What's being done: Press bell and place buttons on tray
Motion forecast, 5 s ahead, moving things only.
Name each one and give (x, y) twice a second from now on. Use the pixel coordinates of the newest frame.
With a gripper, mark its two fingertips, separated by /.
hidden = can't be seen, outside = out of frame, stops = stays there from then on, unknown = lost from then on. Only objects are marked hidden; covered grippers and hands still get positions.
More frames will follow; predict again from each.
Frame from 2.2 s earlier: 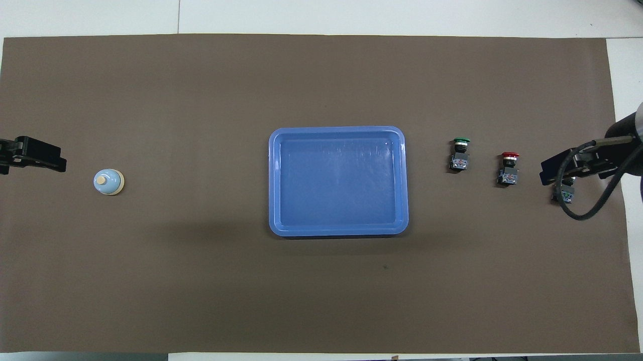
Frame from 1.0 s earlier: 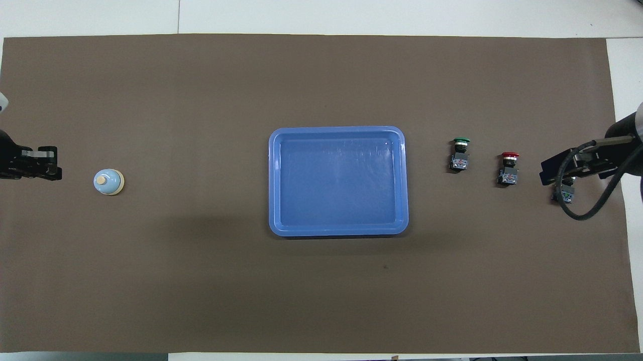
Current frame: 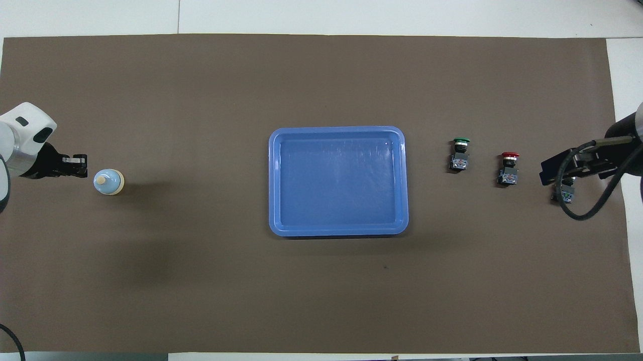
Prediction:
robot's left gripper: (82, 171)/(82, 171) (96, 178)/(95, 178) (96, 178)/(96, 178) (55, 170)/(49, 171) (57, 184)/(12, 188) (62, 185)/(12, 188) (62, 182)/(12, 184) (63, 181)/(13, 184) (68, 181)/(18, 182) stops
robot's right gripper: (600, 172)/(545, 178) (600, 172)/(545, 178) (600, 172)/(545, 178) (600, 172)/(545, 178) (600, 172)/(545, 178) (603, 172)/(549, 178) (603, 176)/(550, 181) (546, 173)/(501, 177) (491, 166)/(455, 169) (475, 161)/(441, 163) (468, 158)/(445, 159)

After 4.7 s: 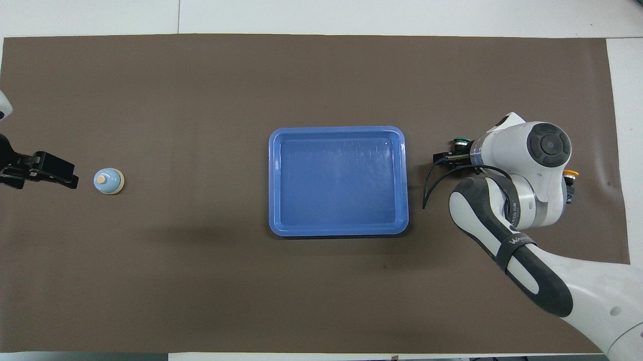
green push button: (460, 154) (457, 153) (416, 152) (392, 157) (378, 166) (373, 169) stops
red push button: hidden hidden (508, 168) (508, 168) (508, 168) (508, 168) hidden (508, 168) (508, 168) (506, 169) (488, 163)
robot's right gripper: (472, 158)/(440, 160) (464, 160)/(450, 160) (443, 152)/(428, 153) (369, 177)/(354, 177) (382, 175)/(367, 174) (389, 177)/(363, 173) (431, 161)/(393, 156) (519, 157)/(480, 151) (532, 170)/(496, 165) (518, 174)/(495, 171) (506, 175)/(490, 174)

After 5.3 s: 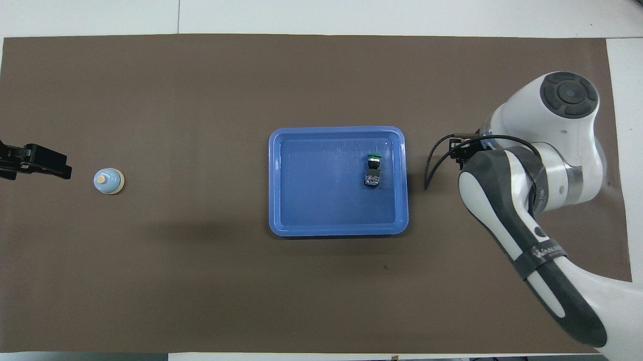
red push button: (469, 154) hidden hidden hidden (341, 167) (341, 167) (341, 167) (341, 167) (341, 167) (341, 167) hidden
yellow push button: hidden (566, 187) (566, 187) (566, 187) (566, 187) (566, 187) (566, 187) (566, 187) (561, 186) (531, 166) hidden
robot's right gripper: (477, 159)/(460, 158) (391, 169)/(374, 166) (347, 174)/(332, 171) (352, 175)/(330, 169) (406, 162)/(369, 152) (538, 147)/(496, 145) (593, 167)/(555, 164) (582, 184)/(546, 180) (567, 185)/(551, 184) (542, 166)/(525, 167) (444, 161)/(426, 159)

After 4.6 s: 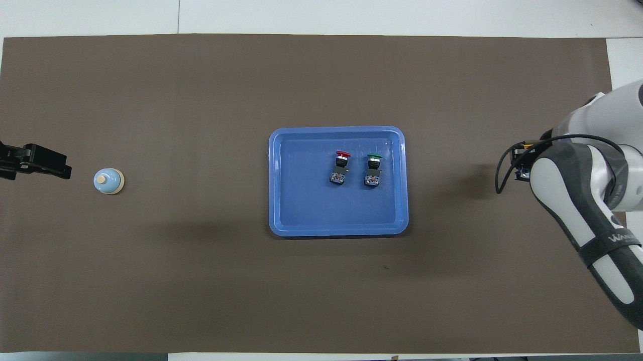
yellow push button: (526, 162) hidden hidden hidden hidden (306, 174) stops
robot's right gripper: (533, 162)/(516, 162) (424, 165)/(407, 162) (334, 175)/(318, 172) (316, 172)/(301, 170) (317, 174)/(294, 170) (365, 163)/(328, 155) (480, 148)/(436, 150) (553, 161)/(502, 166) (607, 172)/(552, 177) stops

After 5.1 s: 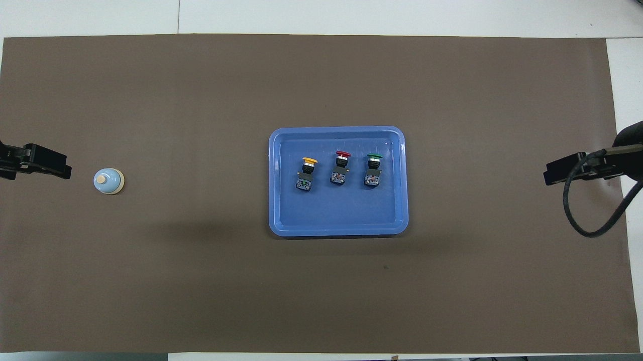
robot's left gripper: (63, 171)/(12, 173) (63, 171)/(12, 173) (63, 171)/(12, 173) (63, 171)/(12, 173) (63, 171)/(12, 173) (63, 171)/(12, 173) (64, 172)/(12, 173) (56, 173)/(35, 175) (79, 175)/(78, 175) (98, 177)/(97, 177) (97, 176)/(96, 176)

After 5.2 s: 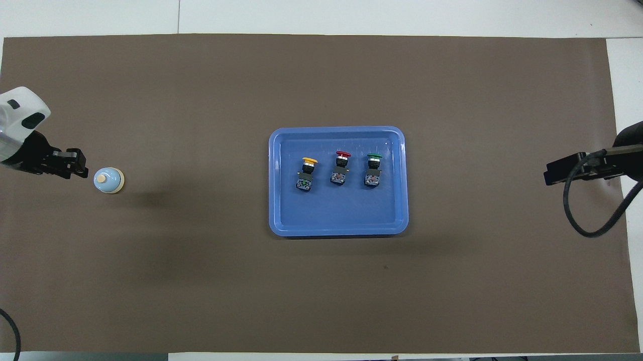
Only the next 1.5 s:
robot's left gripper: (83, 172)/(70, 173) (56, 203)/(5, 205) (68, 196)/(18, 195) (70, 184)/(20, 183)

